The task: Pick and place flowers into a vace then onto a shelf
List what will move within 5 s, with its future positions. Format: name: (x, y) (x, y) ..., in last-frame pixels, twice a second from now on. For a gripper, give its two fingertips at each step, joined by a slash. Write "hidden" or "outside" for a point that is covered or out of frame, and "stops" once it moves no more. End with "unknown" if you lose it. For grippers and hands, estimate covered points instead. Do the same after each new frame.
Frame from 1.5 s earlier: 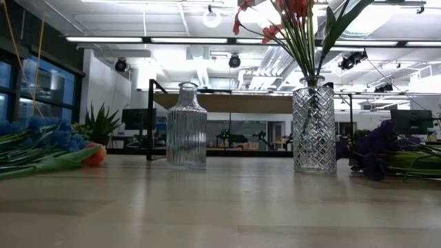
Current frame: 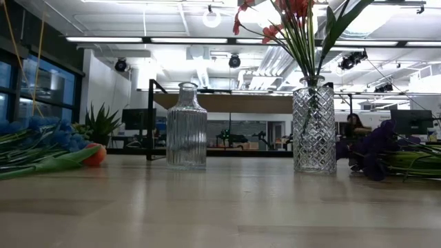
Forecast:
purple flower bunch: (394, 154) (394, 154) (394, 154) (394, 154) (394, 154) (398, 153) (413, 153) (426, 152) (418, 138) (410, 124) (400, 86)

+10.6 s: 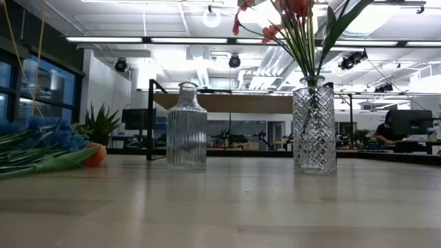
purple flower bunch: hidden hidden hidden hidden hidden hidden hidden hidden (314, 4) (310, 10) (303, 8)

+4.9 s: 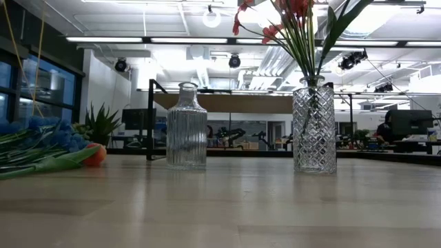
purple flower bunch: (303, 8) (304, 8) (304, 8) (307, 5) (327, 5) (318, 12) (316, 17) (312, 19) (311, 21) (312, 23) (305, 24)

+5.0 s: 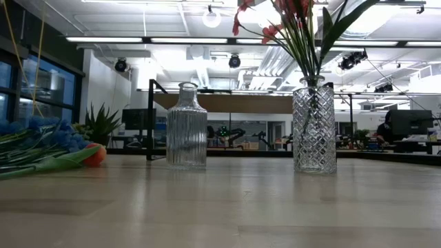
purple flower bunch: (305, 24) (305, 25) (303, 26) (303, 26) (303, 26) (302, 26) (298, 25) (296, 26) (296, 28) stops
red flower bunch: (289, 40) (291, 40) (291, 40) (289, 40) (288, 39) (288, 39) (290, 40) (293, 42) (293, 42) (298, 42) (298, 41)
robot's right gripper: outside (285, 4)/(285, 4) (281, 9)/(282, 9) (283, 7)/(283, 7) outside outside (276, 9)/(277, 9) (276, 11)/(277, 11) (276, 15)/(277, 15) (276, 22)/(277, 22) (275, 26)/(277, 26)

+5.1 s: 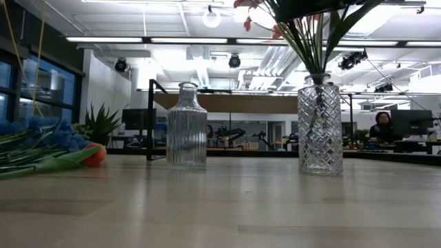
purple flower bunch: (298, 30) (297, 30) (297, 31) (297, 30) (298, 27) (298, 27) (295, 28) (285, 30) (273, 31) stops
robot's right gripper: (276, 25)/(278, 25) (276, 25)/(278, 25) (275, 26)/(279, 26) (274, 25)/(279, 25) (277, 14)/(282, 14) (278, 16)/(281, 16) (281, 25)/(283, 26) (280, 25)/(284, 25) (280, 25)/(285, 26) (279, 24)/(284, 24) (276, 16)/(281, 17)

